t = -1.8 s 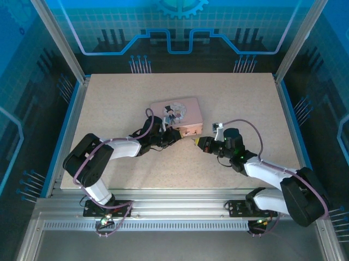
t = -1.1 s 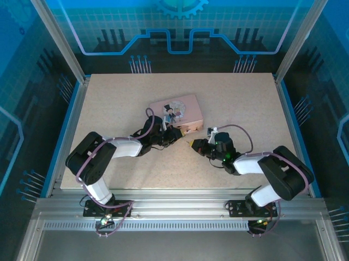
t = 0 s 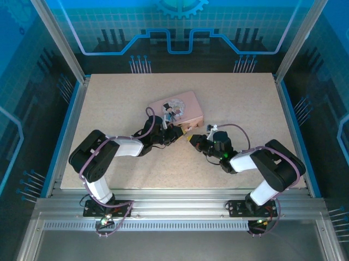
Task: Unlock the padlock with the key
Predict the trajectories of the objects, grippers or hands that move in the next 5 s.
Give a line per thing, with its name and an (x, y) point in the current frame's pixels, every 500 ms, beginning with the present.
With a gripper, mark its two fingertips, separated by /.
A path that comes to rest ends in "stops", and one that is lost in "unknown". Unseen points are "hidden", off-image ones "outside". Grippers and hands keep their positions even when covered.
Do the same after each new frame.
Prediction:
pink tin box: (176, 115) (176, 115) (175, 113) (173, 111) (172, 110) (172, 110) (172, 110) (176, 115) (179, 118) stops
small silver key: (187, 137) (188, 136) (187, 134) (186, 133) (186, 132) (184, 129) (184, 129) (186, 135) (187, 139) (186, 142) (186, 142)
robot's left gripper: (183, 133)/(184, 133) (184, 133)/(184, 132) (183, 131)/(184, 131) (183, 129)/(184, 128) (182, 128)/(183, 127) (182, 128)/(183, 127) (182, 128)/(183, 127) (183, 134)/(184, 133) (184, 137)/(185, 137) (184, 139)/(185, 138) (184, 140)/(184, 140)
robot's right gripper: (189, 138)/(189, 138) (190, 137)/(190, 137) (188, 136)/(188, 136) (187, 134)/(188, 134) (187, 132)/(187, 132) (185, 130)/(185, 130) (185, 130)/(185, 130) (186, 134)/(187, 136) (195, 140)/(198, 142) (197, 144)/(203, 144) (188, 145)/(194, 143)

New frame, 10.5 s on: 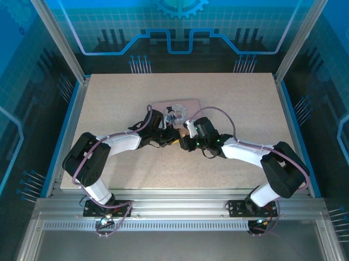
robot's left gripper: (181, 138)/(181, 138) (181, 138)/(181, 138) (180, 138)/(181, 138) (180, 140)/(180, 140) (178, 144)/(181, 143) (174, 147)/(178, 145) (168, 144)/(174, 142) (174, 146)/(183, 144) (177, 140)/(186, 139) (181, 139)/(188, 139) (183, 136)/(189, 137)
robot's right gripper: (180, 142)/(184, 140) (180, 142)/(185, 140) (182, 141)/(182, 140) (181, 144)/(185, 142) (185, 147)/(189, 145) (186, 148)/(191, 145) (184, 146)/(189, 143) (188, 135)/(193, 134) (189, 134)/(194, 133) (198, 123)/(203, 122) (198, 127)/(203, 126)

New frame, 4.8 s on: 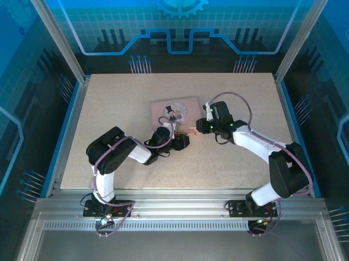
small silver key: hidden (186, 142) (188, 137) (190, 134) (189, 139) (187, 140) hidden hidden hidden hidden hidden
robot's left gripper: (183, 138)/(189, 139) (181, 135)/(185, 135) (184, 134)/(187, 134) (184, 132)/(185, 132) (184, 137)/(185, 137) stops
robot's right gripper: (198, 124)/(203, 124) (197, 129)/(202, 128) (196, 129)/(201, 129) (196, 129)/(201, 129) (194, 140)/(199, 138) (188, 143)/(193, 140) (183, 142)/(188, 138) stops

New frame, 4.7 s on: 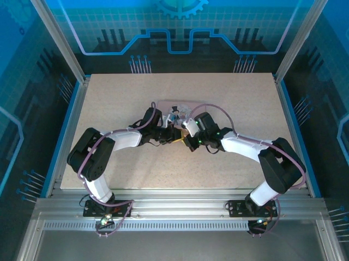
small blue padlock: (182, 136) (182, 136) (182, 136) (182, 136) (183, 136) (182, 136) (181, 138) (180, 141) (179, 142) (178, 142) (177, 141)
small silver key: hidden hidden hidden (185, 139) (185, 139) hidden hidden (182, 148) stops
robot's left gripper: (182, 138)/(183, 137) (182, 138)/(183, 137) (182, 138)/(183, 137) (182, 138)/(183, 137) (182, 138)/(183, 137) (182, 137)/(183, 137) (181, 138)/(183, 137) (174, 143)/(178, 140) (166, 138)/(171, 134) (161, 142)/(168, 139) (156, 151)/(163, 147)

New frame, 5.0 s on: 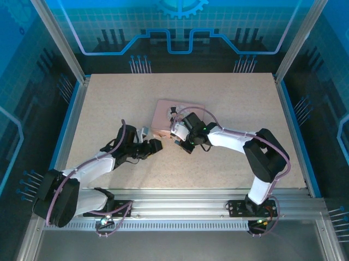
small blue padlock: (177, 141) (175, 140) (174, 141) (171, 145) (169, 148) (161, 158) (164, 162) stops
small silver key: (181, 146) (179, 145) (178, 146) (176, 149) (173, 152) (167, 161) (169, 165) stops
robot's left gripper: (156, 151)/(163, 147) (155, 153)/(162, 149) (155, 153)/(162, 149) (154, 153)/(162, 149) (151, 151)/(159, 147) (145, 154)/(153, 149) (145, 154)/(153, 149) (143, 156)/(152, 150) (132, 146)/(146, 138) (108, 123)/(127, 117) (107, 130)/(125, 126)
robot's right gripper: (181, 144)/(182, 144) (180, 143)/(180, 142) (177, 141)/(177, 140) (177, 143)/(177, 143) (174, 149)/(174, 149) (166, 157)/(166, 157) (168, 164)/(170, 162) (177, 157)/(182, 150) (197, 141)/(213, 132) (228, 123)/(249, 123) (235, 126)/(255, 127)

